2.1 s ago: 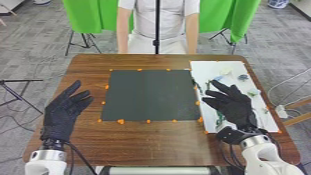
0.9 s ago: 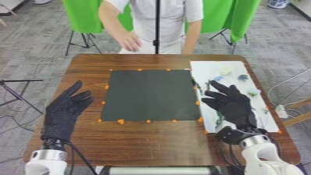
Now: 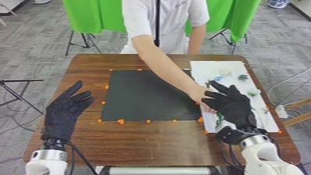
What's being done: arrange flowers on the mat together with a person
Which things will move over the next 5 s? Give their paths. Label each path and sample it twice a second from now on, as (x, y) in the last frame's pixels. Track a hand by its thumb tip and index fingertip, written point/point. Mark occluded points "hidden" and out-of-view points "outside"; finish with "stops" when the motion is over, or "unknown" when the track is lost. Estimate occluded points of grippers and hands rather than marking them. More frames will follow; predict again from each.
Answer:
green leafy sprig: (221, 113) (225, 82) (155, 84) (127, 103) (125, 106) stops
left black-gloved robot hand: (81, 82)/(90, 93) (81, 82)/(90, 93) (81, 82)/(90, 93) (80, 82)/(90, 93) (80, 82)/(89, 92) (80, 82)/(89, 92) (80, 82)/(89, 92) (80, 81)/(89, 92) (79, 80)/(88, 91) (76, 77)/(86, 88) (76, 76)/(85, 87)
right black-gloved robot hand: (211, 82)/(205, 93) (211, 83)/(205, 93) (211, 82)/(205, 93) (212, 82)/(205, 92) (212, 82)/(206, 92) (213, 81)/(206, 92) (213, 81)/(207, 92) (219, 80)/(212, 92) (236, 82)/(231, 96) (260, 92)/(263, 106) (264, 109)/(273, 119)
bare human hand: (217, 104)/(217, 111) (213, 78)/(210, 84) (149, 74)/(147, 80) (129, 91)/(126, 95) (130, 95)/(124, 99) (129, 94)/(124, 99) (128, 94)/(122, 98) (127, 73)/(120, 77) (127, 38)/(121, 45) outside outside

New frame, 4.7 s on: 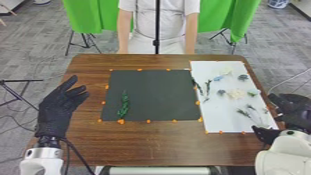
branching sprig with yellow-green buds: (254, 116) (254, 116) (254, 116) (254, 109) (245, 103) (199, 97) (153, 92) (145, 106) (141, 109) stops
left black-gloved robot hand: (75, 76)/(85, 87) (76, 75)/(85, 87) (76, 75)/(86, 86) (75, 75)/(85, 86) (75, 74)/(85, 85) (77, 72)/(86, 83) (79, 70)/(88, 82) (83, 67)/(93, 79) (86, 66)/(95, 78) (85, 69)/(94, 81) (81, 75)/(90, 86)
right black-gloved robot hand: (269, 96)/(275, 110) (260, 117)/(271, 124) (252, 120)/(261, 125) (256, 111)/(263, 118) (249, 103)/(254, 110) (203, 97)/(208, 104) (156, 91)/(162, 97) (147, 103)/(153, 110) (140, 105)/(148, 112) (131, 96)/(142, 101) (150, 81)/(154, 86)

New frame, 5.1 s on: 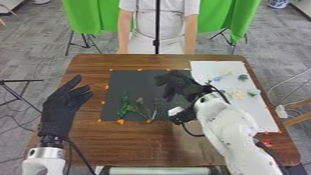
dark green forked sprig: (202, 89) (202, 89) (202, 89) (196, 92) (185, 98) (175, 103) (173, 105) stops
right black-gloved robot hand: (155, 78)/(158, 84) (204, 72)/(199, 82) (223, 70)/(214, 81) (222, 70)/(214, 81) (222, 71)/(213, 82) (221, 71)/(213, 83) (220, 72)/(212, 84) (222, 73)/(213, 85) (224, 74)/(215, 87) (225, 77)/(217, 87) (226, 80)/(219, 87)
bare human hand: outside outside (121, 48)/(117, 52) (132, 58)/(128, 63) (150, 74)/(146, 79) (167, 91)/(165, 96) (172, 96)/(169, 102) (160, 79)/(157, 85) (144, 56)/(140, 61) outside outside

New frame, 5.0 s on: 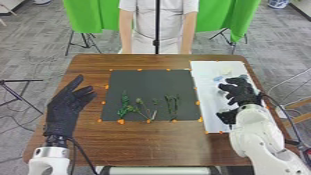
small grey-blue flower: (222, 93) (222, 93) hidden hidden hidden hidden hidden (114, 108) stops
left black-gloved robot hand: (81, 76)/(92, 88) (80, 74)/(91, 86) (80, 74)/(91, 86) (80, 73)/(90, 86) (79, 71)/(90, 83) (82, 66)/(93, 79) (90, 56)/(101, 71) (99, 47)/(110, 63) (102, 47)/(112, 63) (89, 54)/(100, 69) (81, 63)/(93, 76)
right black-gloved robot hand: (226, 80)/(219, 87) (215, 92)/(224, 97) (214, 95)/(221, 96) (209, 93)/(216, 93) (187, 80)/(194, 83) (164, 76)/(171, 81) (141, 87)/(147, 92) (118, 98)/(123, 103) (113, 102)/(120, 102) (111, 92)/(120, 93) (157, 65)/(158, 77)

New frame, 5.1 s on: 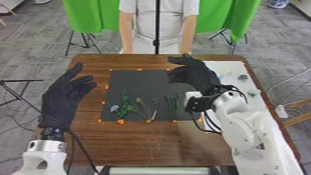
white daisy: hidden hidden hidden hidden hidden hidden (126, 81) (126, 84) (125, 87) stops
left black-gloved robot hand: (80, 64)/(92, 78) (82, 73)/(93, 85) (86, 76)/(97, 88) (85, 76)/(96, 88) (87, 77)/(97, 89) (88, 77)/(98, 90) (88, 77)/(98, 90) (88, 77)/(98, 89) (88, 76)/(99, 89) (87, 75)/(98, 88) (86, 73)/(97, 86)
right black-gloved robot hand: (169, 59)/(167, 73) (207, 73)/(200, 87) (211, 73)/(203, 87) (214, 72)/(206, 85) (215, 73)/(207, 86) (215, 74)/(207, 87) (215, 75)/(207, 88) (224, 77)/(216, 90) (233, 79)/(225, 93) (247, 77)/(248, 91) (250, 82)/(257, 93)
bare human hand: outside outside (130, 52)/(124, 56) (171, 60)/(169, 67) (225, 84)/(222, 91) (201, 85)/(199, 90) (125, 76)/(123, 81) (128, 60)/(126, 65) (131, 44)/(128, 49) outside outside

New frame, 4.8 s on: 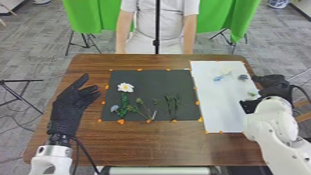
pale blue flower with green leaves: (254, 93) hidden hidden (243, 91) (225, 90) (185, 90) (144, 89) (140, 94) (135, 98) (132, 101) (132, 101)
left black-gloved robot hand: (87, 74)/(98, 87) (86, 72)/(97, 85) (85, 71)/(96, 84) (86, 72)/(97, 85) (85, 72)/(96, 84) (82, 67)/(94, 80) (80, 63)/(92, 76) (81, 61)/(93, 75) (83, 60)/(94, 74) (83, 62)/(94, 75) (80, 67)/(91, 80)
right black-gloved robot hand: (252, 78)/(259, 92) (247, 88)/(254, 95) (244, 94)/(251, 96) (243, 92)/(249, 94) (226, 91)/(232, 93) (187, 91)/(192, 93) (147, 91)/(153, 94) (142, 91)/(148, 96) (137, 91)/(144, 98) (138, 84)/(145, 93) (149, 65)/(154, 77)

